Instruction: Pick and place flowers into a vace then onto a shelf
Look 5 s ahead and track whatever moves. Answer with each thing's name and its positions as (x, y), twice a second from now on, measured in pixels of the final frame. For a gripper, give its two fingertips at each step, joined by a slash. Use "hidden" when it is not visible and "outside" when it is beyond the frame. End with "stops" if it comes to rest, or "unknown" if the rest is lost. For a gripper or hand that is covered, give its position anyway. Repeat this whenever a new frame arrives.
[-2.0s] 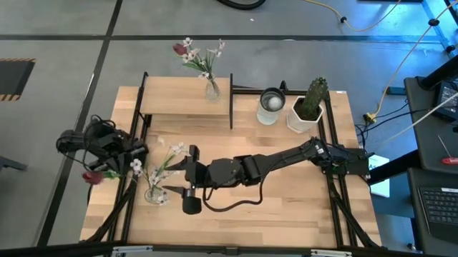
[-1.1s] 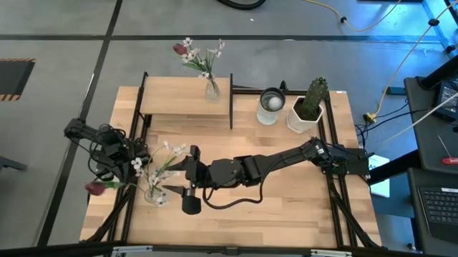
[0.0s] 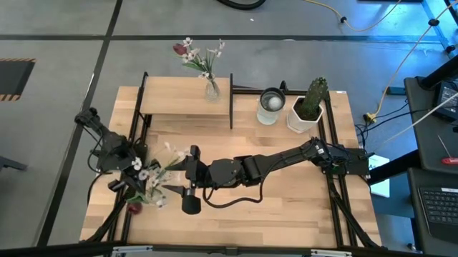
white flower sprig: (157, 177) (155, 181) (156, 182) (157, 183) (156, 183) (157, 183) (158, 183) (160, 182) (161, 181) (162, 181) (162, 186)
dark red tulip: (140, 200) (146, 204) (151, 209) (152, 212) (150, 213) stops
robot's left gripper: (144, 196)/(144, 196) (147, 198)/(147, 198) (149, 198)/(147, 199) (149, 196)/(145, 198) (148, 196)/(143, 198) (143, 187)/(138, 190) (144, 186)/(142, 187) (132, 175)/(132, 175) (123, 173)/(123, 173) (131, 180)/(131, 180) (138, 187)/(138, 187)
robot's right gripper: (162, 185)/(165, 169) (162, 184)/(165, 168) (162, 184)/(165, 168) (162, 184)/(165, 168) (162, 186)/(165, 169) (163, 186)/(166, 170) (170, 188)/(173, 173) (185, 191)/(188, 176) (211, 195)/(216, 182) (226, 191)/(229, 180) (235, 187)/(237, 179)

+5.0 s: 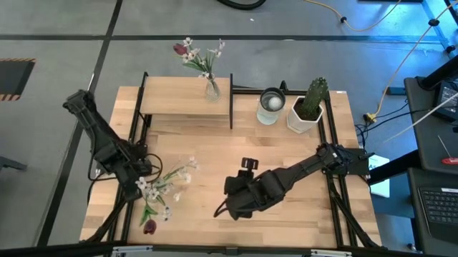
clear glass vase: (150, 195) (150, 195) (151, 196) (160, 200) (174, 204) (181, 203) (184, 203) stops
white flower sprig: (162, 186) (163, 185) (165, 184) (173, 188) (185, 190) (192, 185) (195, 186) (198, 187) (197, 182) (197, 181) (200, 187)
dark red tulip: (148, 214) (148, 214) (154, 214) (169, 219) (185, 222) (200, 215) (201, 216) stops
robot's left gripper: (138, 187)/(138, 187) (133, 194)/(134, 194) (139, 192)/(139, 192) (148, 200)/(148, 200) (167, 203)/(167, 203) (183, 198)/(183, 198) (186, 192)/(186, 192) (180, 199)/(180, 199) (159, 213)/(160, 214) (166, 225)/(166, 231) (168, 203)/(168, 212)
robot's right gripper: (235, 187)/(237, 179) (222, 192)/(222, 185) (222, 192)/(222, 185) (224, 191)/(224, 184) (227, 190)/(227, 182) (233, 190)/(233, 182) (239, 192)/(240, 184) (233, 198)/(233, 190) (234, 199)/(234, 191) (233, 199)/(234, 191) (224, 199)/(226, 190)

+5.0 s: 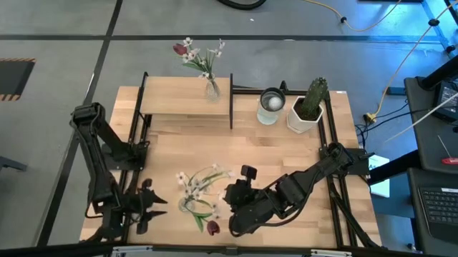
clear glass vase: (187, 204) (187, 204) (188, 204) (189, 204) (189, 203) (189, 202) (189, 200) (188, 199) (186, 190) (184, 166) (176, 130)
white flower sprig: (200, 187) (200, 184) (201, 184) (202, 183) (202, 182) (201, 180) (201, 178) (201, 176) (199, 169) (187, 137) (159, 91)
dark red tulip: (202, 218) (202, 218) (203, 218) (205, 217) (205, 216) (205, 215) (205, 213) (206, 210) (204, 202) (189, 178) (159, 151)
robot's left gripper: (168, 203)/(168, 212) (173, 201)/(172, 210) (181, 200)/(182, 211) (185, 198)/(187, 209) (187, 196)/(189, 207) (187, 194)/(190, 207) (188, 195)/(191, 206) (189, 195)/(191, 203) (186, 190)/(188, 197) (183, 163)/(186, 171) (174, 122)/(178, 129)
robot's right gripper: (224, 199)/(226, 190) (221, 200)/(224, 192) (221, 200)/(223, 192) (222, 200)/(224, 191) (222, 200)/(224, 191) (222, 200)/(224, 191) (222, 200)/(224, 191) (222, 200)/(224, 191) (224, 199)/(226, 190) (254, 175)/(255, 167) (256, 179)/(257, 171)

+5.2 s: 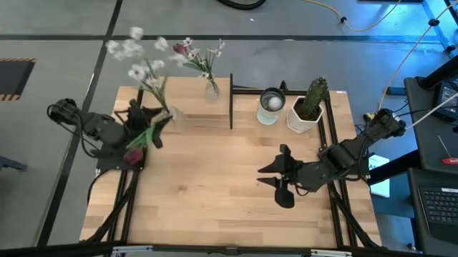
clear glass vase: (172, 116) (168, 101) (165, 89) (165, 87) (166, 87) (165, 88) stops
white flower sprig: (146, 73) (128, 73) (130, 64) (133, 60) (135, 58) (133, 59) (131, 60) stops
dark red tulip: (145, 142) (151, 119) (175, 97) (171, 88) (173, 81) (176, 78) (175, 78) (172, 81) stops
robot's left gripper: (168, 109)/(173, 116) (158, 88)/(164, 94) (165, 82)/(172, 87) (168, 76)/(173, 80) (165, 78)/(171, 81) (162, 80)/(168, 83) (161, 80)/(168, 84) (160, 81)/(167, 85) (159, 81)/(166, 85) (158, 80)/(168, 86) (159, 83)/(170, 88)
robot's right gripper: (257, 180)/(258, 172) (253, 170)/(254, 163) (252, 167)/(253, 159) stops

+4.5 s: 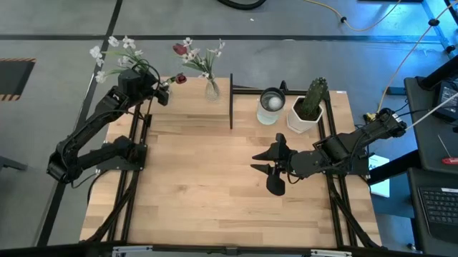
robot's left gripper: (158, 80)/(168, 86) (159, 83)/(170, 88) (156, 85)/(167, 90) (155, 93)/(166, 98) (162, 116)/(162, 127) (162, 115)/(159, 126) (173, 121)/(169, 132) (179, 128)/(177, 140) (182, 133)/(180, 145) (183, 135)/(182, 147) (184, 136)/(183, 149)
robot's right gripper: (251, 166)/(252, 159) (251, 166)/(252, 159) (251, 166)/(252, 159) (251, 167)/(252, 159) (240, 176)/(241, 169) (221, 171)/(220, 164) (214, 170)/(214, 162) (211, 168)/(211, 161) (211, 168)/(211, 161) (233, 167)/(232, 161) (268, 154)/(267, 148)

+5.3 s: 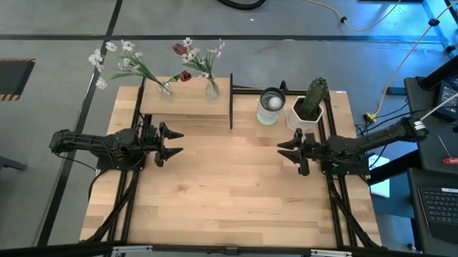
robot's left gripper: (184, 136)/(183, 149) (184, 136)/(184, 149) (183, 133)/(185, 146) (180, 125)/(185, 137) stops

